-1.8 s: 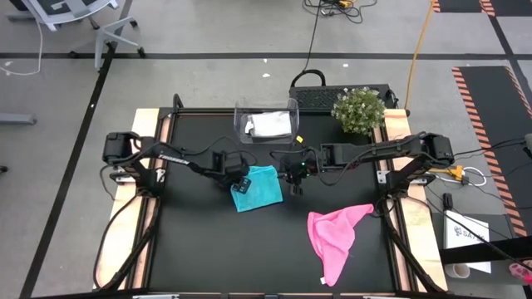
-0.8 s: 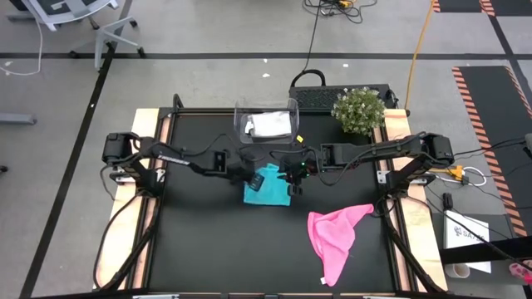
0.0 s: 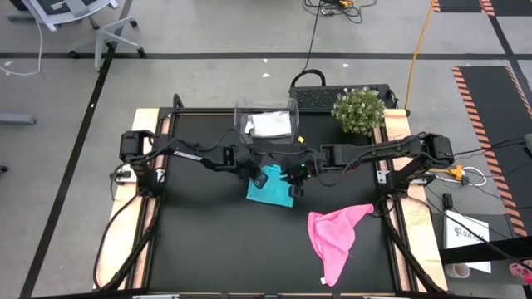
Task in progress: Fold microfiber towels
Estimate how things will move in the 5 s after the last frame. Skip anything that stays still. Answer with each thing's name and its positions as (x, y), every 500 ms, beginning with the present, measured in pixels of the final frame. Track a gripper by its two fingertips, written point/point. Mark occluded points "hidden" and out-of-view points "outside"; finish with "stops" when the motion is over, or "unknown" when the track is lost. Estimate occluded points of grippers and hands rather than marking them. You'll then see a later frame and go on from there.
teal microfiber towel: (272, 185) (272, 185) (270, 185) (266, 185) (263, 185) (267, 184) (276, 165) (264, 139) (247, 112) (257, 119) (267, 125)
left gripper: (253, 179)/(255, 176) (252, 179)/(254, 175) (250, 180)/(253, 174) (248, 181)/(252, 174) (247, 182)/(252, 174) (246, 182)/(253, 173) (233, 184)/(241, 174) (227, 189)/(236, 180) (222, 194)/(233, 186) stops
right gripper: (280, 180)/(280, 173) (290, 185)/(290, 173) (290, 188)/(292, 175) (284, 190)/(287, 177) (282, 189)/(284, 183) (287, 185)/(287, 182) (283, 159)/(283, 156) (268, 130)/(267, 127) (250, 101)/(249, 99) (266, 109)/(265, 107) (281, 117)/(280, 115)

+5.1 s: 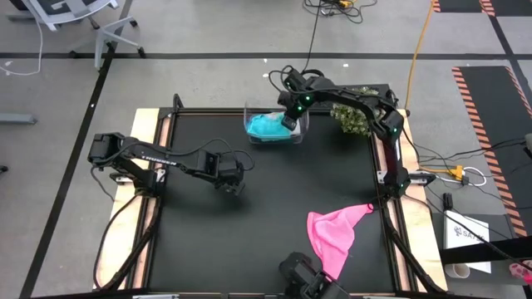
teal microfiber towel: (269, 126) (273, 125) (278, 124) stops
left gripper: (224, 192)/(235, 184) (225, 191)/(236, 183) (226, 191)/(237, 182) (227, 190)/(238, 182) (229, 189)/(240, 180) (231, 188)/(241, 180) (232, 188)/(242, 179) (237, 187)/(245, 177) (242, 185)/(249, 174) stops
right gripper: (284, 119)/(283, 116) (288, 120)/(288, 117) (292, 121)/(292, 118) (295, 122)/(295, 119) (292, 126)/(292, 119) (297, 139)/(298, 128) (308, 158)/(308, 143) (318, 183)/(316, 169) (328, 210)/(323, 198) (336, 226)/(330, 218) (336, 226)/(333, 223)

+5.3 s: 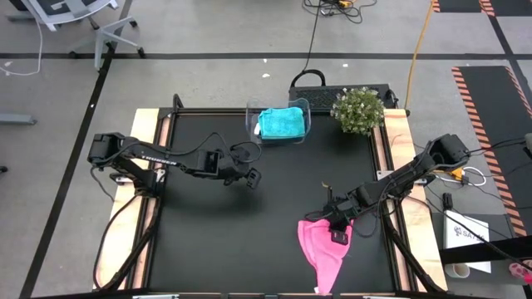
pink microfiber towel: (325, 248) (301, 210) (293, 195) (293, 195) (294, 196) (294, 196) (295, 197) (297, 197) (294, 199) (289, 205) (288, 209)
left gripper: (246, 182)/(252, 170) (249, 183)/(254, 171) (252, 200)/(259, 187) (254, 212)/(262, 200) (256, 213)/(263, 203) (260, 212)/(264, 206) (263, 211)/(265, 208) (261, 210)/(262, 208) (254, 216)/(255, 214) (248, 221)/(249, 219) (244, 224)/(246, 222)
right gripper: (331, 226)/(329, 223) (311, 201)/(311, 199) (305, 189)/(305, 187) (307, 188)/(307, 185) (307, 189)/(307, 186) (308, 190)/(308, 188) (313, 195)/(313, 192) (322, 196)/(321, 192) (309, 189)/(308, 181) (294, 201)/(297, 190) (287, 208)/(291, 196)

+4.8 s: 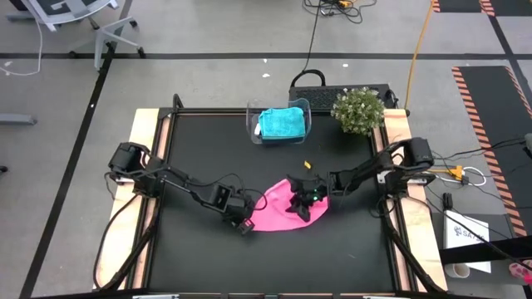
pink microfiber towel: (287, 208) (289, 209) (290, 209) (290, 209) (289, 211) (287, 214) (285, 216) (277, 224) (274, 202) (274, 175) (274, 172)
left gripper: (244, 224)/(246, 222) (244, 224)/(246, 222) (244, 224)/(246, 222) (244, 224)/(246, 222) (243, 218)/(244, 215) (240, 207)/(241, 205) (237, 196)/(238, 194) (234, 203)/(234, 201) (237, 180)/(237, 177) (240, 156)/(240, 153) (236, 166)/(236, 163)
right gripper: (286, 211)/(291, 199) (289, 203)/(291, 193) (289, 201)/(290, 192) (284, 205)/(286, 199) (288, 206)/(290, 202) (299, 205)/(300, 202) (310, 204)/(310, 202) (307, 215)/(307, 212) (301, 188)/(301, 185) (299, 163)/(299, 160) (301, 171)/(301, 169)

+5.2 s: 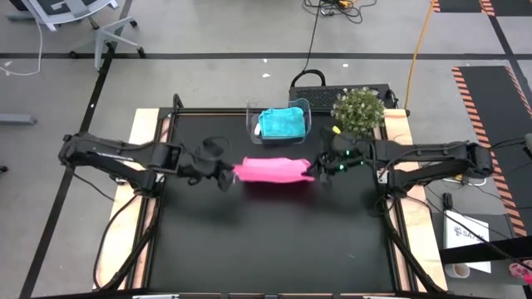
pink microfiber towel: (274, 170) (281, 189) (284, 189) stops
left gripper: (234, 169)/(234, 167) (245, 200)/(246, 198) (250, 183)/(251, 180) (249, 176)/(250, 173) (248, 177)/(249, 172) (251, 178)/(254, 170) (255, 179)/(257, 169) (256, 178)/(260, 169) (257, 174)/(262, 167) (258, 173)/(261, 169) (256, 174)/(259, 170)
right gripper: (303, 174)/(303, 172) (307, 199)/(307, 196) (310, 188)/(310, 186) (309, 180)/(309, 177) (307, 180)/(308, 175) (306, 178)/(308, 172) (306, 174)/(308, 168) (305, 168)/(306, 165) stops

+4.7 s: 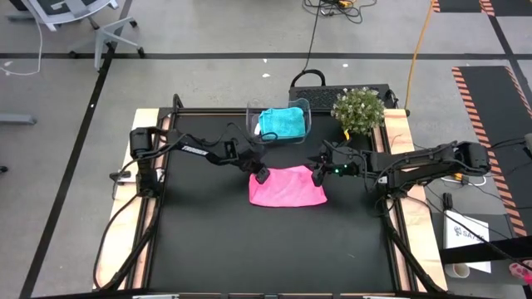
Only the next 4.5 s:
left gripper: (258, 173)/(261, 169) (254, 174)/(257, 171) (248, 177)/(250, 173) (249, 182)/(255, 174) (247, 190)/(255, 179) (251, 199)/(258, 191) (252, 209)/(256, 205) stops
right gripper: (305, 168)/(306, 165) (305, 168)/(306, 165) (305, 168)/(306, 164) (303, 171)/(306, 164) (305, 176)/(307, 169) (308, 180)/(310, 171) (312, 180)/(312, 170) (311, 188)/(314, 177) (318, 195)/(318, 183) (315, 194)/(314, 182)

